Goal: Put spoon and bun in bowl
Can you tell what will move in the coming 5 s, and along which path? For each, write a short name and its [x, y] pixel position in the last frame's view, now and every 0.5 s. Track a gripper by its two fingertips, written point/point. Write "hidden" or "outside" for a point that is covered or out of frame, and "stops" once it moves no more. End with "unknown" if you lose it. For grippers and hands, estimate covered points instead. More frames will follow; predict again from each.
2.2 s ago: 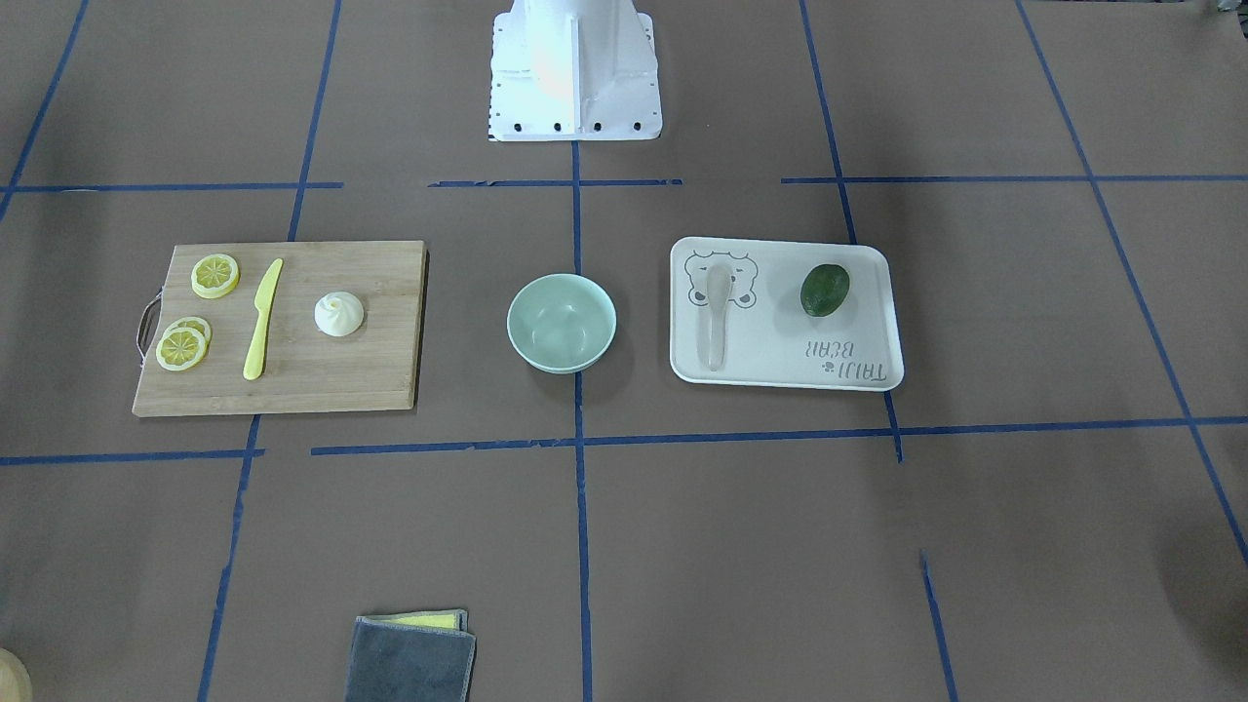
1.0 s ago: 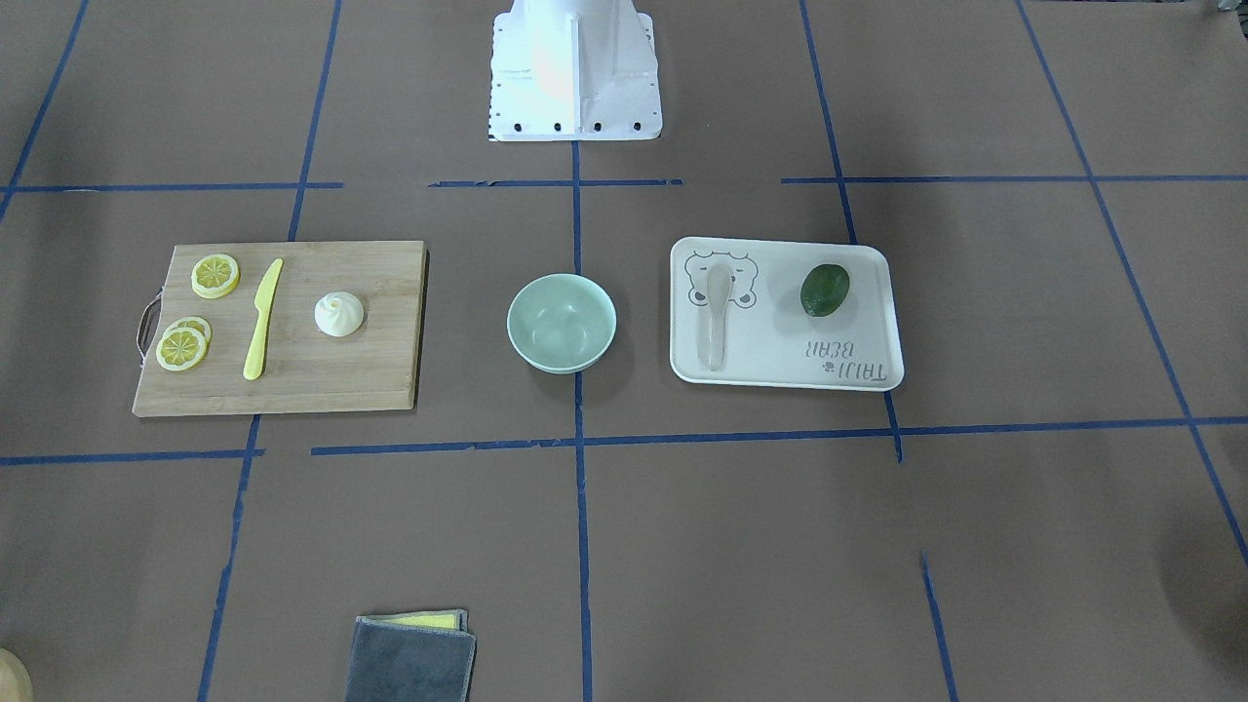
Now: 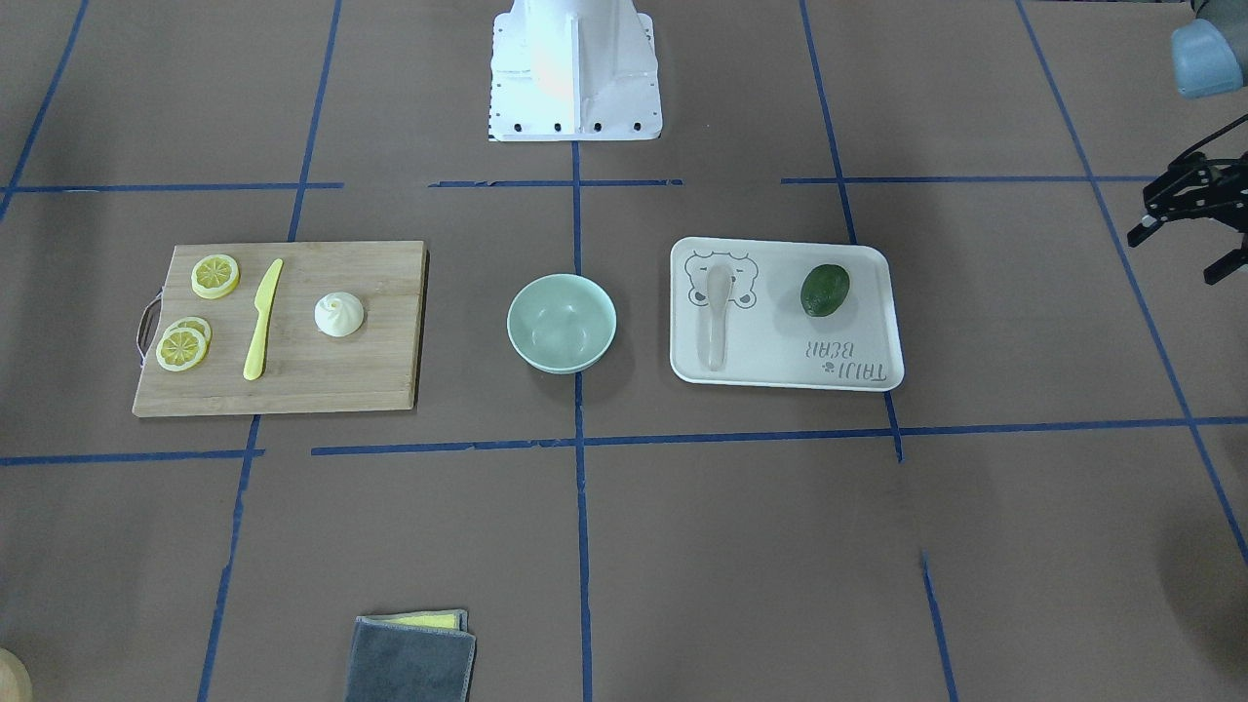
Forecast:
white spoon: [718, 310] [718, 310] [718, 310] [718, 310] [718, 310] [718, 310] [718, 310] [716, 306] [636, 321] [571, 335] [564, 341]
robot's left gripper: [1204, 276]/[1133, 242] [1023, 311]/[958, 280] [830, 322]/[765, 301] [751, 318]/[690, 301] [745, 331]/[695, 318] [738, 337]/[699, 328] [725, 338]/[707, 334] [720, 334]/[708, 332] [659, 327]/[647, 324] [559, 339]/[547, 335] [550, 338]/[522, 327]

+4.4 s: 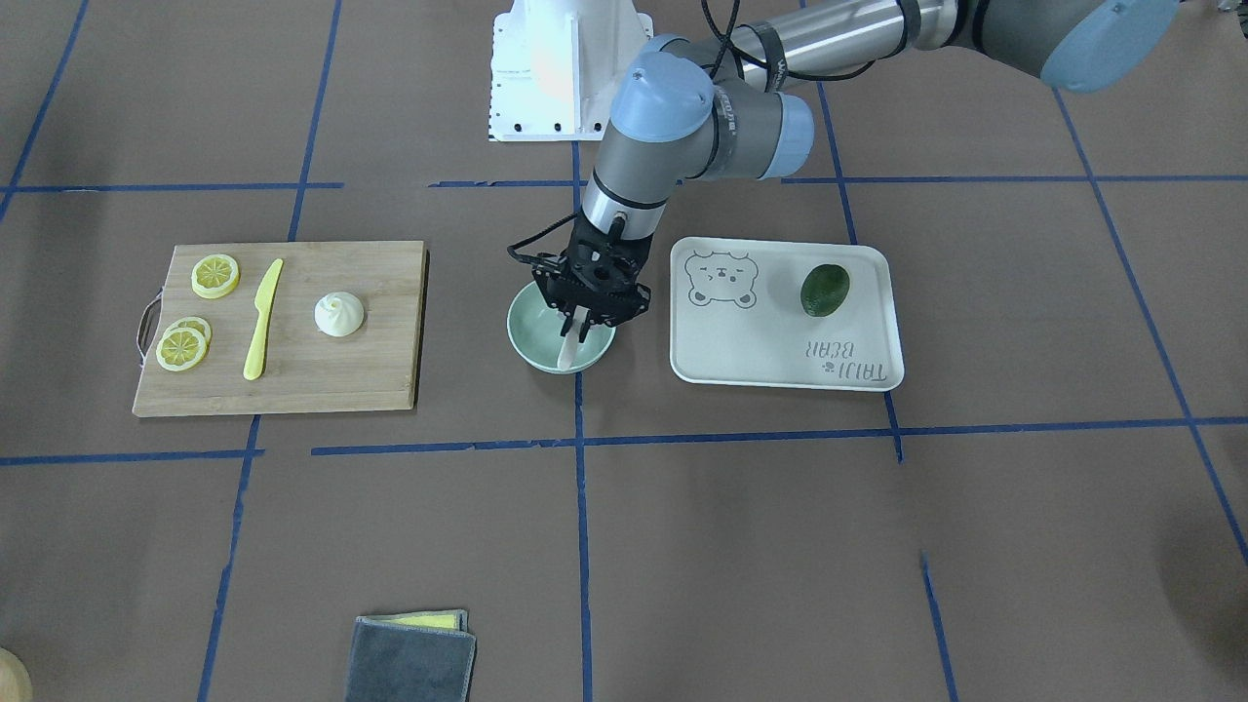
white spoon: [573, 333] [566, 339] [559, 345] stops
white bun: [339, 314] [339, 314] [339, 314] [339, 314] [339, 314] [339, 314] [340, 314] [342, 314] [341, 315] [393, 318] [492, 321]
robot's left gripper: [579, 338]/[566, 334] [545, 338]/[530, 332] [584, 338]/[526, 313] [722, 338]/[661, 309] [902, 329]/[833, 297] [992, 316]/[920, 280] [998, 316]/[924, 279] [999, 315]/[924, 279] [1002, 315]/[926, 277] [1008, 313]/[931, 276] [1045, 316]/[966, 280]
robot's right gripper: outside outside outside [74, 265]/[7, 284] [273, 288]/[205, 300] [359, 293]/[293, 297] [376, 300]/[311, 302] [364, 309]/[319, 310] [346, 312]/[333, 312] [369, 309]/[362, 309] [492, 309]/[487, 309]

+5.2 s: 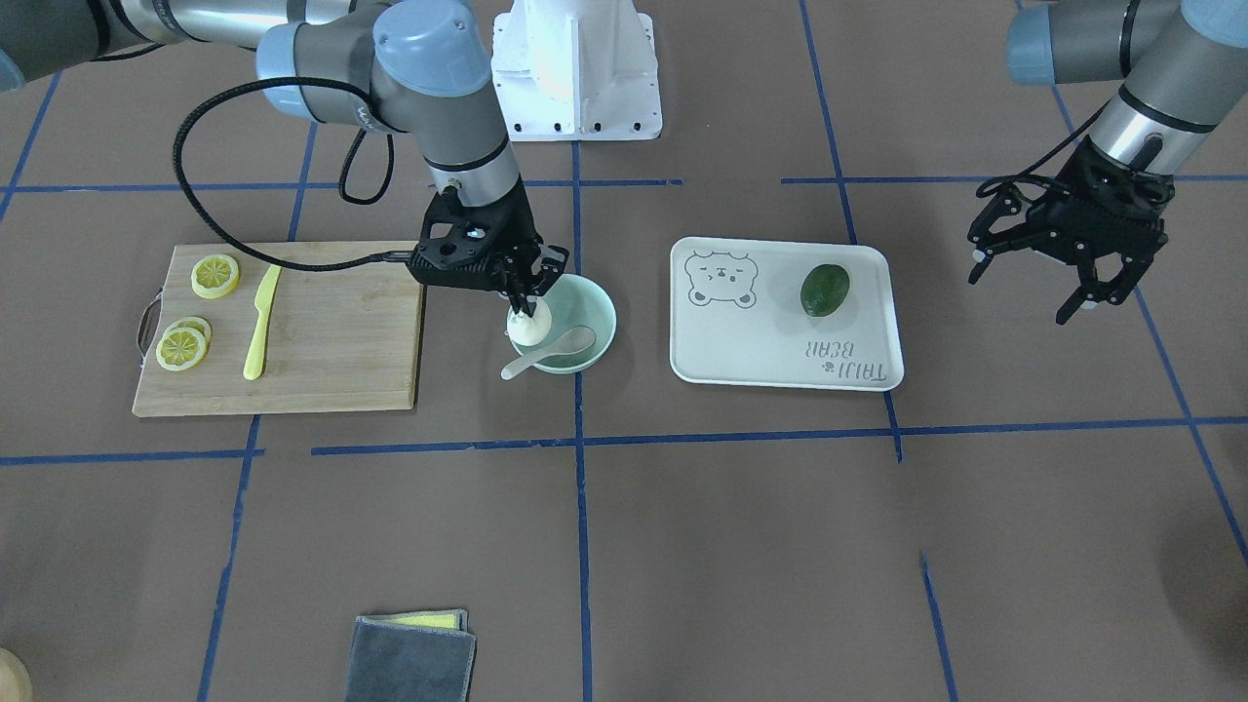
white bun: [528, 322] [540, 316] [552, 311] [559, 310] stops
robot's left gripper: [1056, 318]/[976, 281] [1060, 319]/[980, 282] [1066, 320]/[985, 283] [1214, 332]/[1126, 295] outside outside outside outside outside outside outside
robot's right gripper: [529, 314]/[523, 313] [565, 314]/[530, 310] [548, 304]/[481, 297] [341, 307]/[267, 303] [126, 295]/[43, 303] outside outside stops

